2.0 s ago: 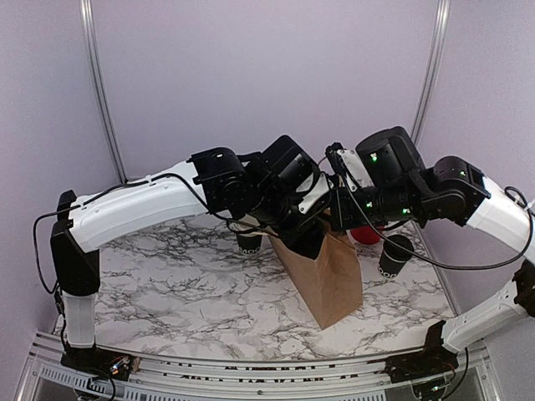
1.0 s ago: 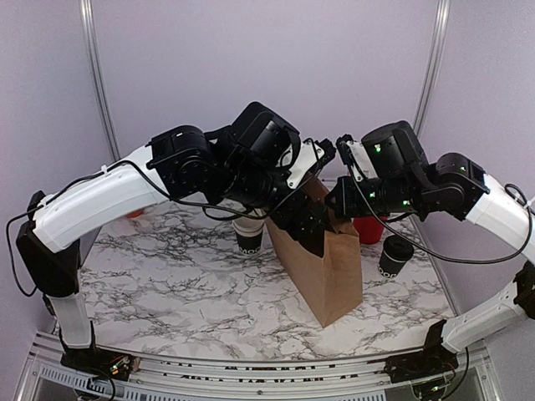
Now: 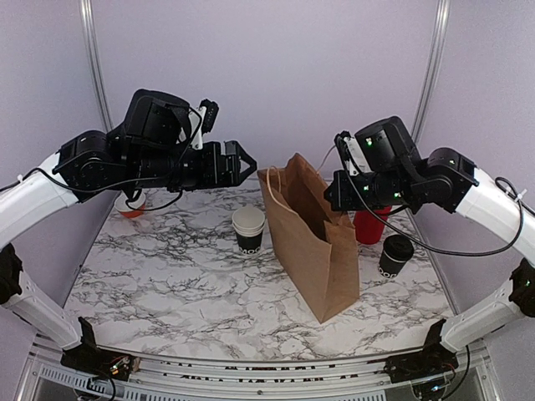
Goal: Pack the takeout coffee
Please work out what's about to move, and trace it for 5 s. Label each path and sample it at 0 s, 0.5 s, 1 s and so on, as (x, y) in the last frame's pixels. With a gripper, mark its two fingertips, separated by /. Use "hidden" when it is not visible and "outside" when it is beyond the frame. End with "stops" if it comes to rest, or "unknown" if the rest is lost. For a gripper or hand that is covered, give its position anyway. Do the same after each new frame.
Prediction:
brown paper bag: (312, 236) (311, 234) (310, 233) (304, 235) (291, 238) (285, 234) stops
robot's left gripper: (222, 172)/(256, 166) (250, 175)/(271, 167) (267, 180)/(278, 177) (275, 165)/(276, 165) (263, 156)/(264, 156) (256, 154)/(257, 153) (252, 163)/(257, 161) (249, 160)/(256, 158) (250, 161)/(256, 158) (248, 158)/(254, 155) (248, 158)/(254, 155)
robot's right gripper: (326, 194)/(327, 194) (326, 192)/(327, 192) (325, 191)/(326, 191) (326, 190)/(328, 190) (322, 186)/(336, 187) (314, 159)/(350, 163) (358, 151)/(393, 160) (376, 208)/(410, 214) (390, 233)/(419, 241) (388, 239)/(413, 245) (389, 242)/(412, 247)

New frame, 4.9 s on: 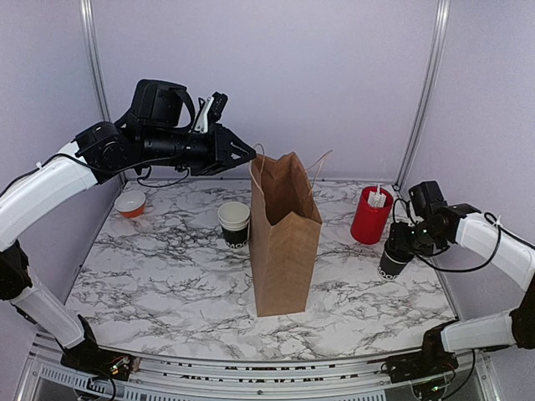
brown paper bag: (284, 234) (284, 234) (284, 234) (284, 234) (284, 234) (284, 234) (285, 234) (284, 234) (271, 235) (278, 241) (301, 228)
black lidded coffee cup: (395, 257) (395, 258) (398, 233) (391, 196) (378, 152) (370, 126) (356, 115) (298, 132) (285, 156) (289, 185) (312, 180)
robot's left gripper: (248, 158)/(254, 155) (248, 158)/(254, 155) (248, 159)/(254, 156) (248, 159)/(254, 156) (257, 161)/(258, 161) (255, 163)/(264, 159) (264, 160)/(264, 159) (254, 163)/(255, 163) (247, 159)/(247, 159) (261, 155)/(262, 155) (298, 136)/(299, 135)
robot's right gripper: (388, 243)/(413, 248) (390, 243)/(412, 247) (395, 220)/(418, 226) (389, 179)/(410, 187) (385, 129)/(403, 139) (380, 106)/(397, 117) (364, 97)/(380, 108) (302, 113)/(322, 120) (285, 139)/(308, 142) (280, 170)/(305, 169) (305, 162)/(329, 161)

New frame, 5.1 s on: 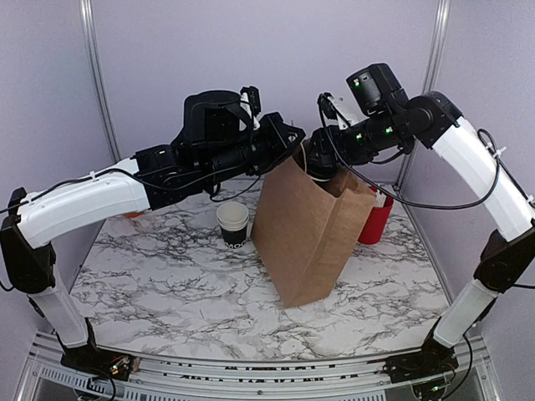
brown paper bag: (309, 223) (306, 230) (305, 231) (305, 231) (306, 231) (307, 231) (306, 231) (306, 232) (306, 233) stops
black lidded coffee cup: (320, 175) (316, 193) (311, 209) (307, 226) (306, 243) (306, 245) (307, 253) (307, 257) (307, 258) (307, 267) (306, 270)
robot's left gripper: (300, 134)/(301, 133) (290, 169)/(291, 169) (282, 174)/(283, 173) (272, 175)/(272, 175) (272, 180)/(273, 179) (269, 181)/(270, 180) (269, 184)/(270, 184) stops
robot's right gripper: (305, 159)/(329, 158) (304, 181)/(328, 178) (295, 197)/(319, 190) (293, 210)/(316, 201) (296, 226)/(318, 215) (300, 226)/(321, 215) (299, 235)/(319, 225) (301, 240)/(322, 229) (302, 238)/(323, 226) (306, 254)/(326, 242) (306, 255)/(326, 242)

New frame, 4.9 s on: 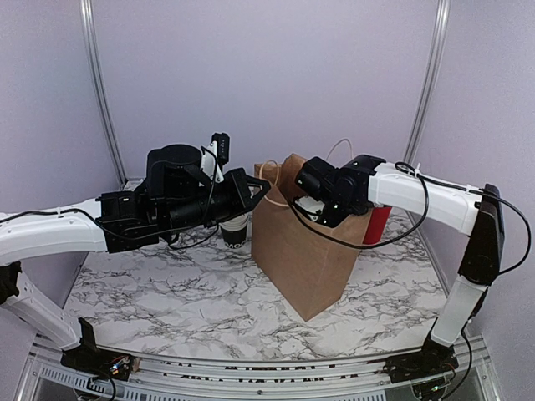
black lidded coffee cup: (307, 270) (305, 272) (303, 273) (301, 274) (300, 269) (298, 263) (297, 269) (297, 273) hidden hidden hidden
robot's left gripper: (268, 187)/(268, 187) (268, 187)/(268, 187) (268, 187)/(269, 187) (268, 187)/(269, 187) (268, 187)/(269, 187) (268, 187)/(269, 187) (268, 187)/(269, 187) (256, 185)/(256, 185) stops
robot's right gripper: (306, 255)/(326, 242) (305, 256)/(325, 244) (304, 257)/(324, 245) (300, 261)/(319, 248) (299, 255)/(319, 241) (293, 246)/(314, 233) (293, 256)/(313, 243) (294, 259)/(314, 245) (294, 256)/(315, 242) (292, 251)/(315, 235) (288, 243)/(316, 226)

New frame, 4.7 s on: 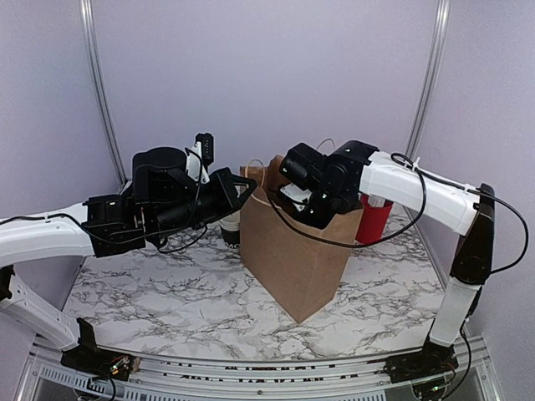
brown paper bag: (298, 236) (303, 231) (306, 227) (304, 227) (304, 227) (307, 228) (308, 229) (311, 229) stops
robot's left gripper: (254, 185)/(254, 184) (254, 185)/(254, 184) (255, 185)/(255, 184) (259, 181)/(260, 181) (261, 182)/(262, 182) (261, 182)/(262, 182) (261, 182)/(262, 182) (261, 182)/(262, 182) (261, 181)/(266, 178) (252, 181)/(262, 175) (202, 168)/(222, 155)
robot's right gripper: (290, 246)/(315, 230) (288, 239)/(317, 222) (285, 236)/(315, 219) (284, 242)/(314, 225) (282, 236)/(312, 220) (278, 220)/(309, 206) (279, 204)/(312, 190) (282, 187)/(315, 176) (290, 153)/(325, 146) (328, 116)/(365, 118) (377, 131)/(413, 139)

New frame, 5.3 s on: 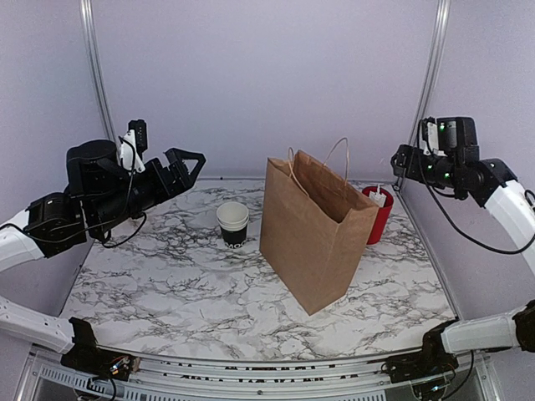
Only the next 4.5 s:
white wrapped straw: (375, 206) (375, 206) (375, 206) (375, 206) (375, 206) (375, 206) (375, 205) (377, 196) (385, 174) (393, 153)
robot's left gripper: (174, 175)/(203, 158) (171, 179)/(200, 163) (165, 180)/(193, 162) (164, 182)/(192, 164) stops
robot's right gripper: (392, 160)/(421, 170) (386, 181)/(401, 187) (376, 185)/(388, 190) (375, 182)/(384, 185) (371, 181)/(378, 182) (373, 182)/(379, 183) (376, 184)/(377, 184) (379, 176)/(379, 176) (391, 154)/(392, 154) (405, 131)/(405, 131)

